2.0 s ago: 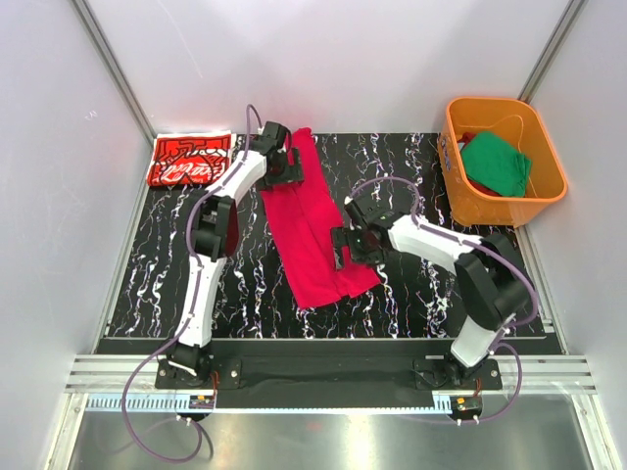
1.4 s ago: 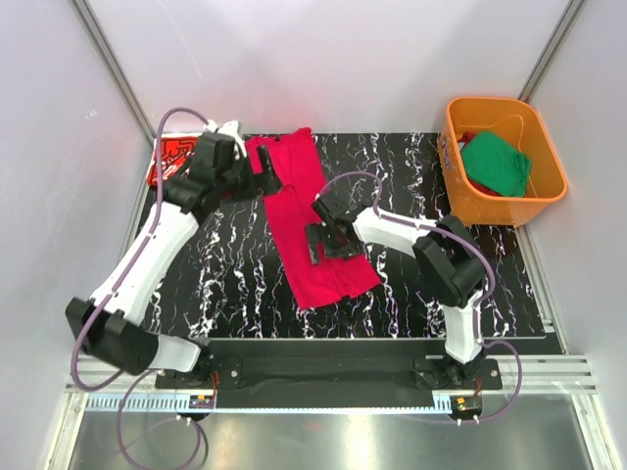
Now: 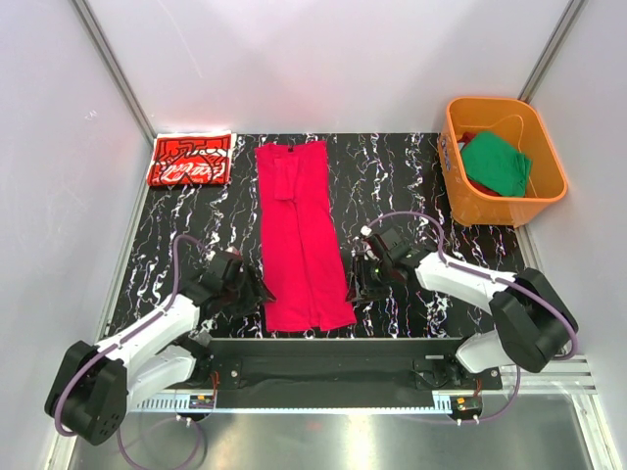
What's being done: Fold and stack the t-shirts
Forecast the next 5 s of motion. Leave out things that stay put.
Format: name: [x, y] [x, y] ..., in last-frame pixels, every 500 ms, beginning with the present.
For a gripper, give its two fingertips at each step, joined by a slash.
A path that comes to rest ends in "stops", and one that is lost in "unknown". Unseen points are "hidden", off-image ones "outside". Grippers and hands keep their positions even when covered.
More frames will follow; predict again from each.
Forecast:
robot's left gripper: [258, 309]/[274, 299] [267, 309]/[281, 301] [274, 322]/[287, 315] [264, 333]/[279, 323] [268, 331]/[269, 330] [275, 329]/[288, 325] [318, 322]/[330, 321] [317, 321]/[326, 319] [322, 322]/[322, 322] [323, 317]/[323, 317] [310, 325]/[310, 325]
robot's right gripper: [347, 300]/[359, 300] [345, 312]/[358, 313] [343, 314]/[355, 316] [345, 318]/[353, 319] [350, 323]/[352, 323] [349, 321]/[361, 323] [356, 319]/[369, 321] stops

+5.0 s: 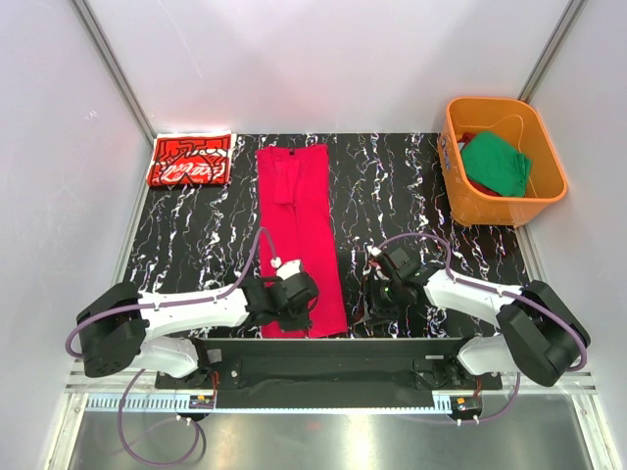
crimson t-shirt: [298, 244] [296, 246] [296, 246] [296, 246] [296, 246] [296, 246] [296, 238] [295, 221] [295, 212] stops
robot's left gripper: [309, 325]/[309, 325] [300, 331]/[300, 331] [287, 330]/[304, 327] [243, 337]/[265, 331] [248, 335]/[261, 331] [256, 333]/[256, 333] [266, 331]/[266, 331] [260, 259]/[260, 259] [260, 224]/[260, 224] [263, 209]/[263, 209] [262, 211]/[262, 211]
robot's right gripper: [355, 322]/[368, 323] [344, 321]/[356, 322] [334, 328]/[345, 330] [331, 328]/[340, 330] [331, 328]/[339, 330] [333, 331]/[334, 331] [336, 331]/[336, 331] [323, 253]/[323, 253] [324, 223]/[324, 223] [327, 218]/[327, 218] [327, 211]/[327, 211]

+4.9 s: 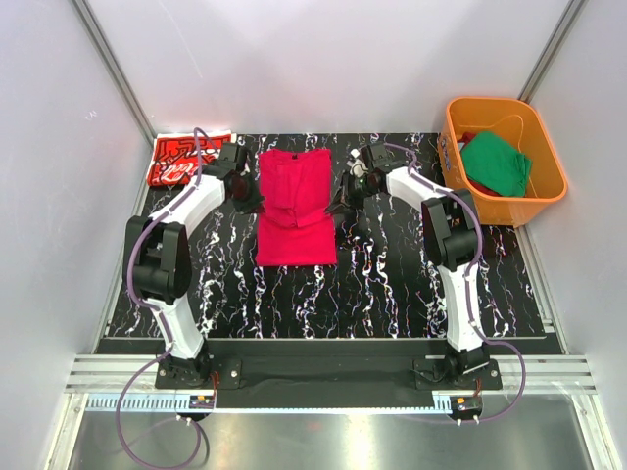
robot's left gripper: [263, 210]/[263, 210] [258, 214]/[260, 213] [248, 213]/[258, 208] [281, 231]/[284, 230] [286, 190]/[290, 188] [274, 200]/[281, 197] [268, 205]/[272, 203] [268, 204]/[278, 198] [262, 204]/[266, 201] [267, 243]/[269, 241] [267, 245]/[268, 243]
robot's right gripper: [328, 213]/[328, 213] [326, 209]/[329, 211] [335, 212]/[347, 216] [308, 229]/[315, 229] [306, 195]/[317, 195] [314, 198]/[327, 198] [322, 198]/[323, 198] [333, 192]/[334, 192] [318, 197]/[323, 198] [289, 252]/[290, 252] [308, 258]/[309, 258]

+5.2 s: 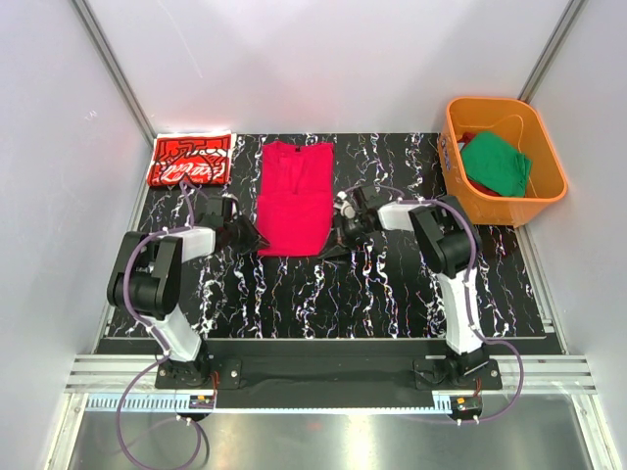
crimson t-shirt: [296, 200] [289, 208] [289, 208] [289, 208] [289, 208] [289, 208] [290, 216] [299, 246] [302, 249] [305, 252] [308, 250]
robot's left gripper: [266, 245]/[268, 244] [239, 253]/[254, 244] [239, 273]/[255, 260] [246, 263]/[258, 250] [246, 266]/[257, 252] [246, 267]/[255, 257] [251, 264]/[251, 264] [266, 312]/[266, 312] [271, 339]/[271, 339] [267, 269]/[267, 269] [265, 229]/[265, 229]
robot's right gripper: [321, 257]/[322, 257] [338, 255]/[347, 259] [337, 249]/[351, 255] [324, 249]/[336, 254] [322, 252]/[334, 258] [323, 253]/[334, 259] [325, 259]/[325, 259] [334, 320]/[334, 320] [340, 345]/[340, 345] [353, 274]/[353, 274] [353, 234]/[353, 234]

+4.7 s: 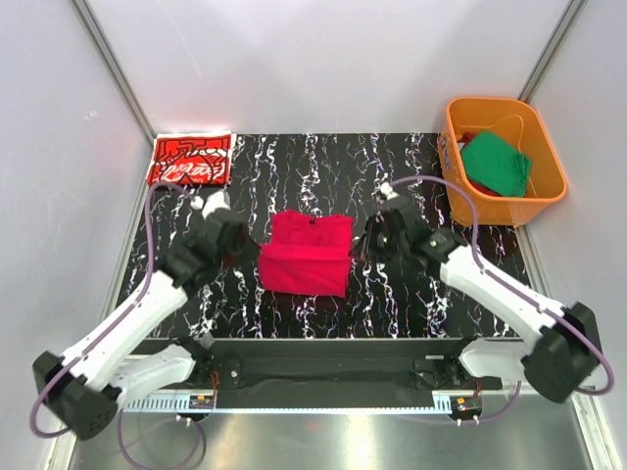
crimson t-shirt: [307, 254] [309, 247] [310, 240] [311, 240] [312, 236] [315, 234] [316, 234] [315, 237] [314, 238] [314, 245] [315, 246]
robot's left gripper: [258, 248]/[258, 248] [269, 216]/[269, 216] [261, 207]/[275, 200] [273, 196]/[280, 193] [289, 213]/[294, 209] [293, 208]/[300, 204] [298, 232]/[305, 227] [296, 234]/[304, 229] [288, 247]/[297, 243] [291, 263]/[300, 259] [259, 255]/[277, 245]
robot's right gripper: [352, 253]/[352, 253] [354, 225]/[354, 225] [352, 208]/[364, 213] [338, 201]/[347, 203] [335, 212]/[336, 212] [343, 205]/[347, 207] [335, 229]/[338, 231] [355, 248]/[357, 250] [329, 261]/[330, 262] [356, 267]/[357, 267] [310, 262]/[319, 263]

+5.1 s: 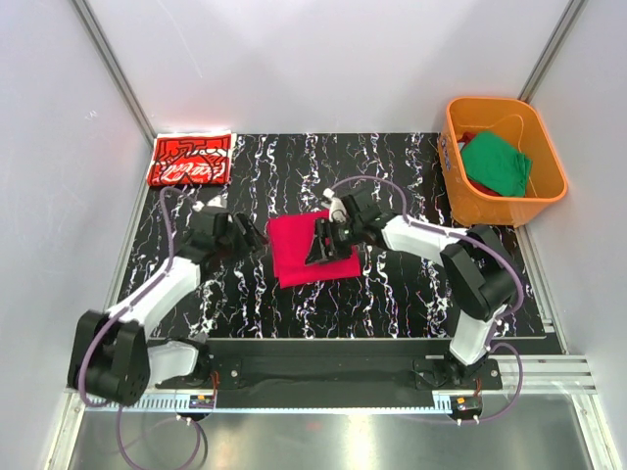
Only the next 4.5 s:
crimson t-shirt: [315, 246] [314, 245] [314, 245] [317, 240] [320, 236] [320, 236] [320, 236] [319, 236] [292, 213] [263, 188]
robot's left gripper: [246, 254]/[266, 242] [213, 269]/[235, 246] [206, 282]/[225, 253] [214, 287]/[233, 258] [251, 266]/[265, 240] [275, 255]/[288, 232] [281, 243]/[292, 220] [283, 238]/[292, 219] [277, 222]/[277, 222] [250, 164]/[251, 164]
robot's right gripper: [306, 264]/[319, 263] [306, 304]/[321, 274] [290, 297]/[294, 273] [298, 275]/[298, 269] [303, 264]/[303, 263] [304, 258]/[304, 258] [303, 249]/[303, 249] [305, 243]/[305, 243] [299, 254]/[316, 225] [329, 275]/[356, 252]

